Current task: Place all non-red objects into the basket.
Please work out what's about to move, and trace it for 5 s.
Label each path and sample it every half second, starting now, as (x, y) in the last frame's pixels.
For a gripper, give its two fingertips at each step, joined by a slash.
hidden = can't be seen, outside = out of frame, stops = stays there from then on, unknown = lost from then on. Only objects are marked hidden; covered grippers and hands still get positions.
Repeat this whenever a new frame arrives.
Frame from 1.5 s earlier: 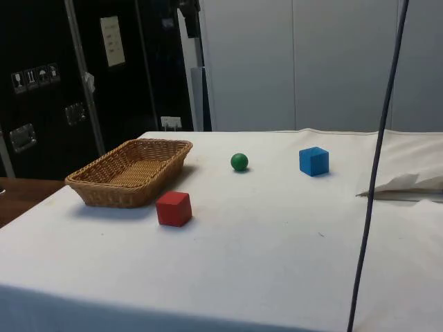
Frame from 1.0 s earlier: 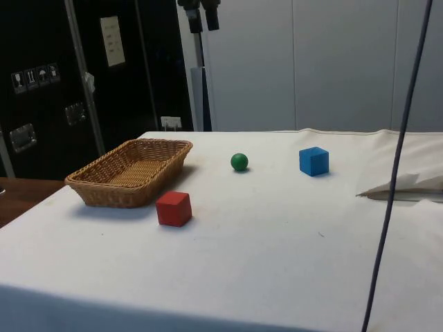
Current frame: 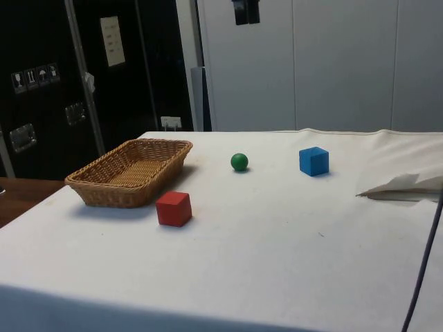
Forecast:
black robot gripper: (242, 24)/(254, 22) (259, 26)/(268, 24) (277, 28)/(282, 27) (286, 36)/(291, 34) (290, 49)/(297, 46) (288, 63)/(300, 58) (287, 76)/(303, 69) (285, 88)/(305, 79) (284, 94)/(306, 85) (286, 103)/(310, 93) (287, 117)/(312, 105)

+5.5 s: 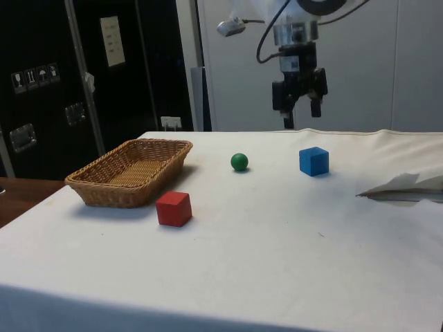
blue cube: (314, 161) (314, 161) (314, 161) (314, 161) (314, 161) (314, 161) (314, 161) (315, 161) (315, 161) (314, 159) (307, 154)
black robot gripper: (289, 127)/(316, 116) (296, 142)/(324, 131) (301, 144)/(330, 133) (303, 147)/(332, 136) (299, 150)/(331, 139) (301, 154)/(333, 143) (300, 157)/(333, 147) (302, 161)/(331, 151) (304, 165)/(330, 156) (304, 167)/(327, 157) (297, 161)/(320, 152)

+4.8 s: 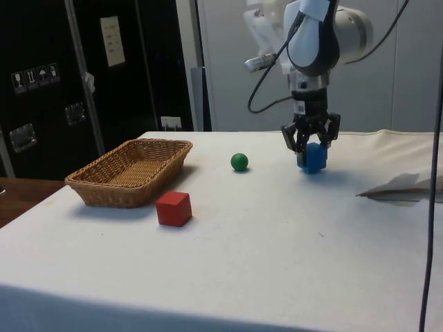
blue cube: (311, 157) (300, 149) (282, 138) (267, 130) (250, 126) (232, 124) (214, 120) (195, 114) (182, 118) (169, 121) (154, 131)
black robot gripper: (302, 165)/(324, 155) (291, 156)/(313, 147) (273, 145)/(295, 136) (257, 137)/(279, 128) (240, 133)/(261, 124) (222, 132)/(244, 122) (204, 127)/(225, 117) (186, 120)/(206, 111) (173, 124)/(193, 115) (160, 127)/(180, 118) (145, 138)/(166, 128)

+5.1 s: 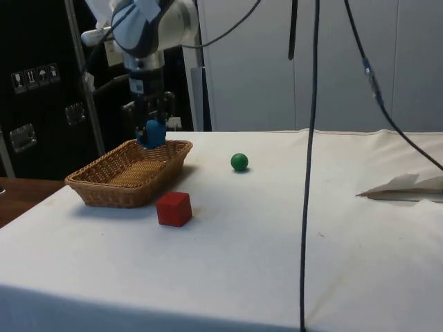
blue cube: (151, 134) (147, 152) (147, 161) stops
black robot gripper: (142, 141)/(163, 131) (138, 159)/(160, 149) (134, 167)/(165, 155) (134, 153)/(165, 141) (138, 131)/(170, 120) (151, 120)/(181, 110) (172, 118)/(200, 109) (191, 119)/(216, 110) (210, 120)/(231, 111) (222, 126)/(240, 118) (225, 131)/(242, 122)

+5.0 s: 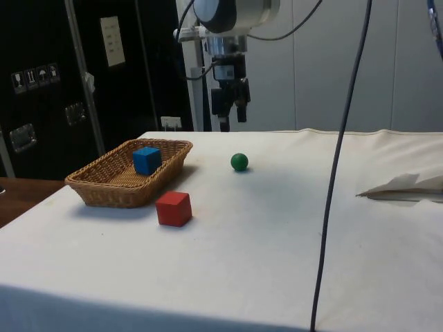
green ball: (239, 162) (239, 162) (239, 162) (239, 162) (241, 162) (240, 160) (231, 150) (220, 138) (207, 129) (185, 136) (159, 144)
black robot gripper: (225, 131)/(242, 122) (227, 143)/(244, 133) (230, 154)/(247, 144) (232, 166)/(249, 156) (235, 170)/(248, 162) (235, 168)/(246, 161) (225, 158)/(237, 151) (214, 146)/(225, 139) (200, 138)/(212, 131) (178, 145)/(190, 138) (152, 152)/(165, 145)

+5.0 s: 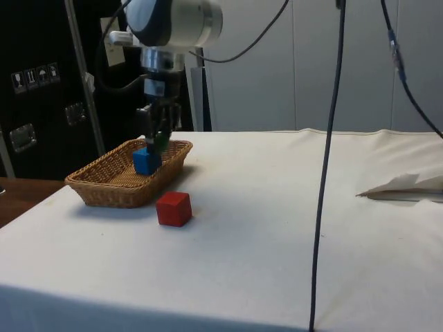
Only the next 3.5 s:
green ball: (159, 144) (139, 164) (141, 169) (143, 175) stops
black robot gripper: (152, 152)/(165, 145) (132, 173)/(145, 165) (127, 176)/(147, 165) (123, 179)/(149, 166) (124, 166)/(152, 154) (129, 142)/(154, 133) (140, 117)/(163, 109) (159, 102)/(179, 95)

